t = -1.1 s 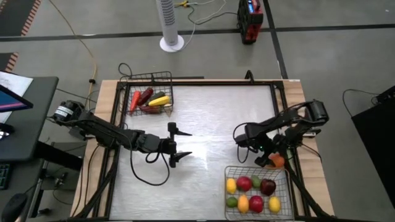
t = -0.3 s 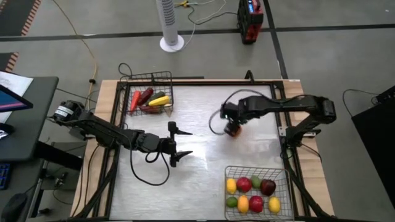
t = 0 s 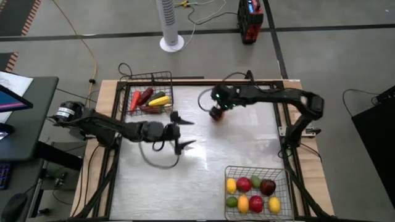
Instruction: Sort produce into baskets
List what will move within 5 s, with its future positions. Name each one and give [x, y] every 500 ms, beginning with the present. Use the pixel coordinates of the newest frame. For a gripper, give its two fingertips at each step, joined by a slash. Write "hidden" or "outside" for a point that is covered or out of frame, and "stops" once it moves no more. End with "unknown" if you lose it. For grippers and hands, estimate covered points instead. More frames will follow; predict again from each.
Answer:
orange: [218, 115] [209, 110] [209, 110] [208, 110] [213, 121] [240, 168] [236, 175] stops
robot's left gripper: [195, 125]/[196, 141] [191, 110]/[196, 124] [192, 113]/[196, 127] [192, 118]/[195, 133] [192, 118]/[195, 133] [192, 121]/[195, 135] [196, 121]/[197, 136] [174, 114]/[177, 126] [162, 114]/[165, 124] [156, 115]/[159, 124] [152, 114]/[156, 123]
robot's right gripper: [214, 112]/[221, 103] [206, 110]/[212, 101] [203, 111]/[209, 101] [204, 117]/[209, 106] [210, 125]/[213, 114] [242, 177]/[244, 162] [244, 178]/[249, 161] [236, 153]/[240, 138] [235, 132]/[237, 117] [243, 126]/[245, 112] [249, 126]/[250, 112]

